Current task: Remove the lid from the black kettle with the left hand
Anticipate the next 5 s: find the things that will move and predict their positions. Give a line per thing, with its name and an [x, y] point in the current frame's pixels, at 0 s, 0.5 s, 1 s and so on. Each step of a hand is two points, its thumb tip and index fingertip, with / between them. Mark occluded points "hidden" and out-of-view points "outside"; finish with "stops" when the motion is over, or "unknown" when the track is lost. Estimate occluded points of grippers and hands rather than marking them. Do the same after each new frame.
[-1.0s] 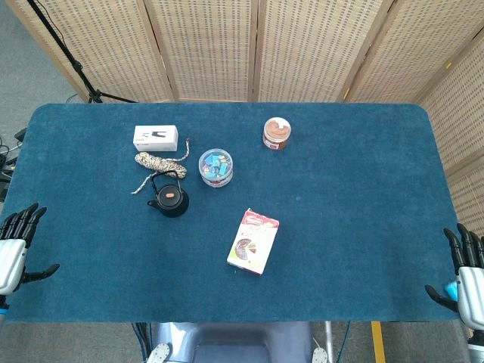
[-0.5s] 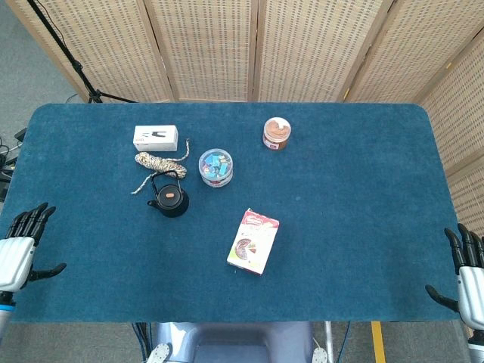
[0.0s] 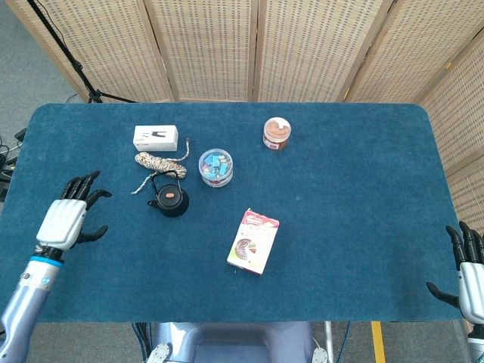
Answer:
black kettle lid: [169, 196] [169, 196] [169, 196] [169, 196] [169, 196] [169, 197] [168, 196] [159, 203] [136, 214] stops
left robot hand: [107, 227]/[111, 195] [152, 203]/[153, 186] [160, 199]/[161, 185] [165, 200]/[167, 186] [168, 200]/[169, 188] [168, 200]/[170, 190] [167, 198]/[168, 189] [158, 206]/[159, 196] [135, 219]/[135, 208] [130, 223]/[128, 205] [115, 229]/[107, 184]
right robot hand: [427, 284]/[448, 227] [431, 280]/[452, 224] [431, 278]/[453, 222] [432, 278]/[455, 222] [434, 278]/[457, 222] [434, 278]/[458, 222] [434, 278]/[457, 222] [432, 279]/[455, 223] [431, 281]/[453, 224] stops

